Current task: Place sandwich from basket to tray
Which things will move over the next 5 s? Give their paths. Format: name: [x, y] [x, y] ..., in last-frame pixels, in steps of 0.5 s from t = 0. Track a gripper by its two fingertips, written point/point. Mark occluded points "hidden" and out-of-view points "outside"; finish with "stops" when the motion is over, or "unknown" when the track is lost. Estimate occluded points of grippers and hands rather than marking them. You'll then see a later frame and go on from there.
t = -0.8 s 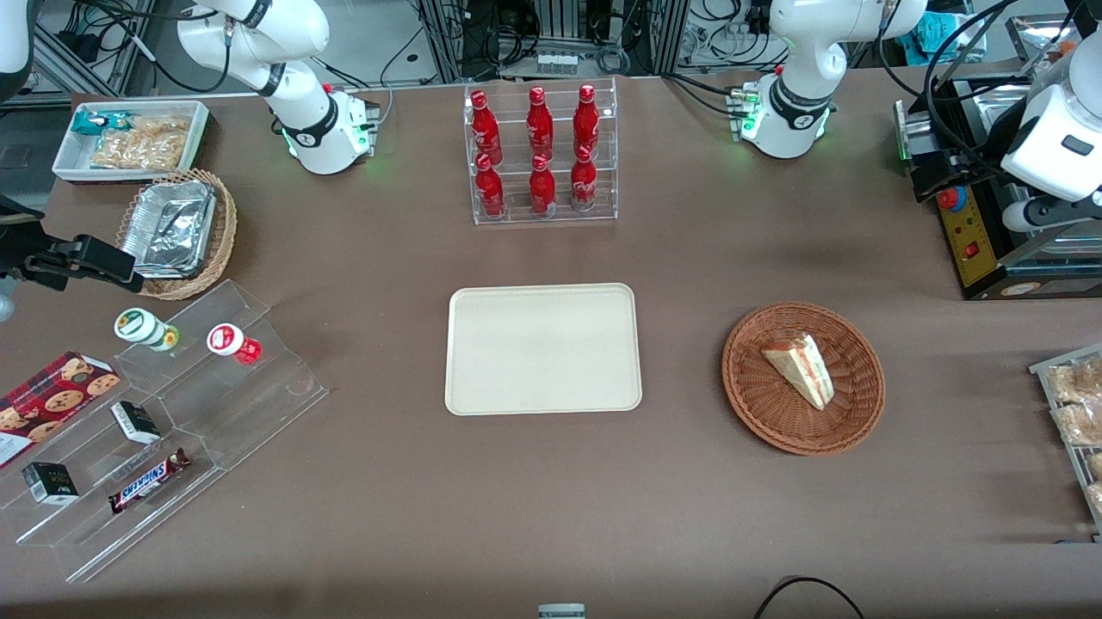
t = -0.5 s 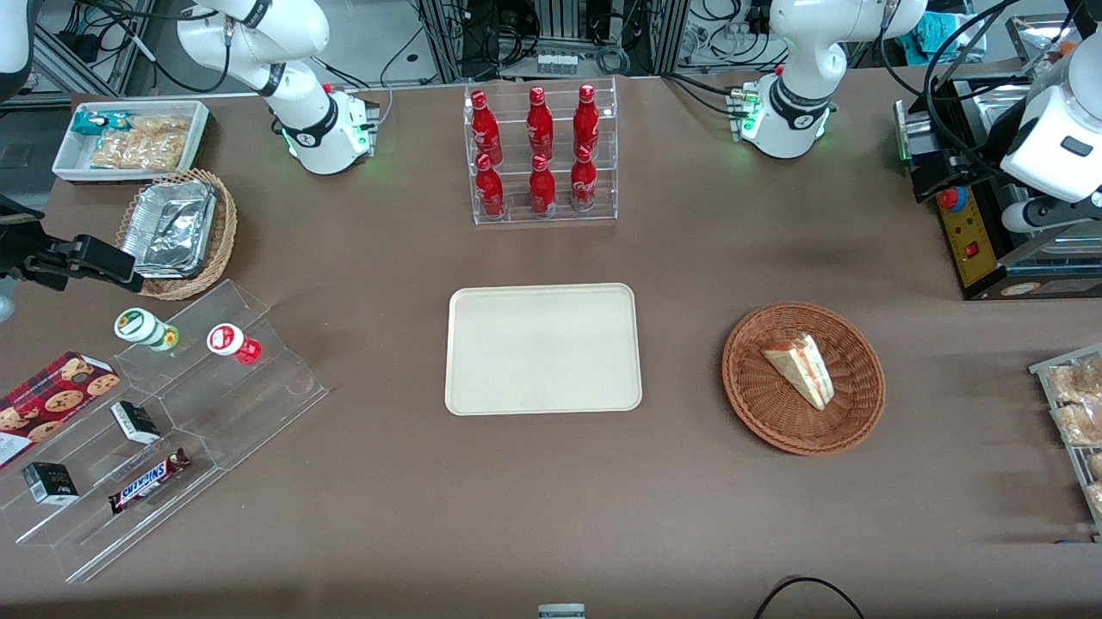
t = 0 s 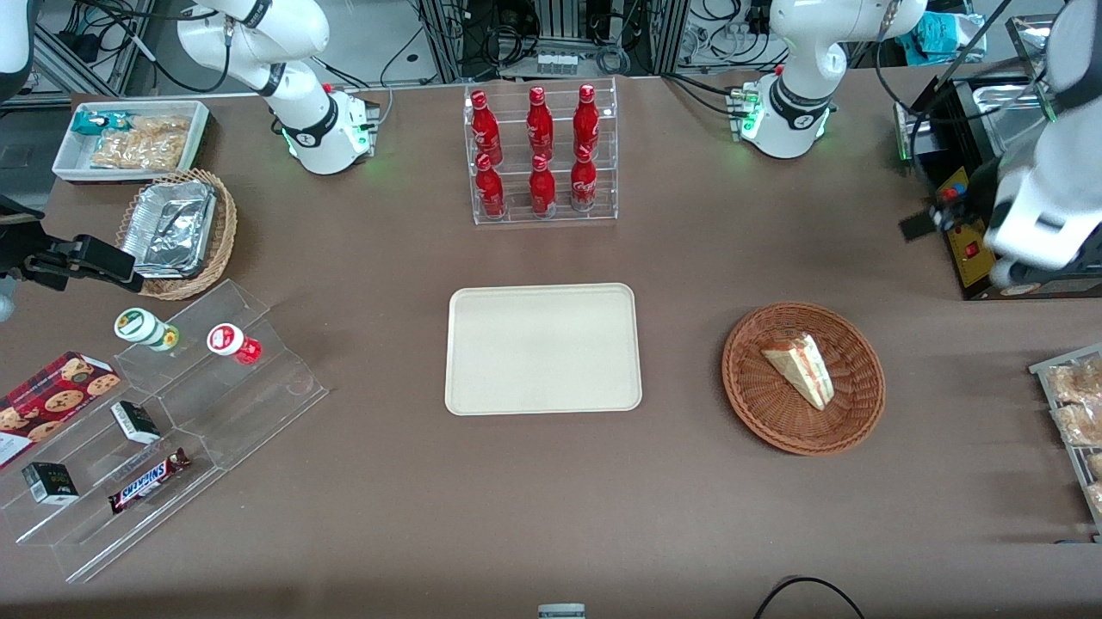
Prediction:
wrapped triangular sandwich: [801, 368] [801, 368] [801, 368] [801, 368] hidden hidden hidden [541, 342] stops
gripper: [907, 231]/[972, 206] [838, 338]/[881, 307] [802, 379]/[837, 347] [786, 375]/[817, 347] [800, 366]/[813, 353] [715, 333]/[731, 325] [579, 336]/[591, 334] [535, 328]/[546, 328] [538, 330]/[549, 330] [526, 331]/[560, 332] [547, 329]/[597, 327]

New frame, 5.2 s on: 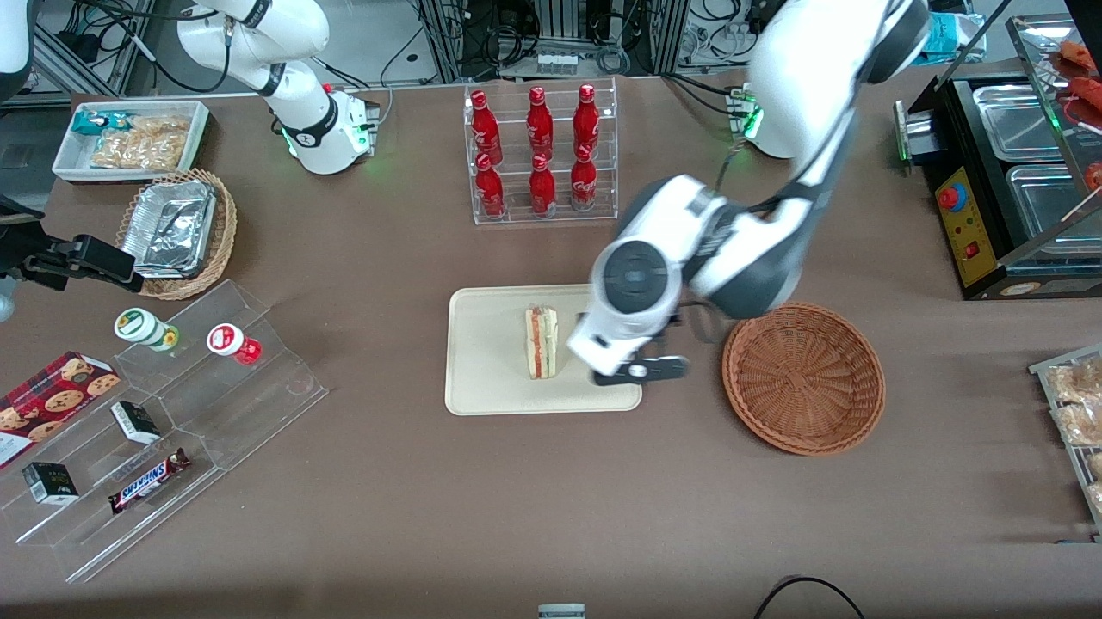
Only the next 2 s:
gripper: [597, 330]/[651, 324] [777, 295]/[843, 286] [886, 236]/[958, 220] [911, 206]/[985, 186] [925, 196]/[999, 174]

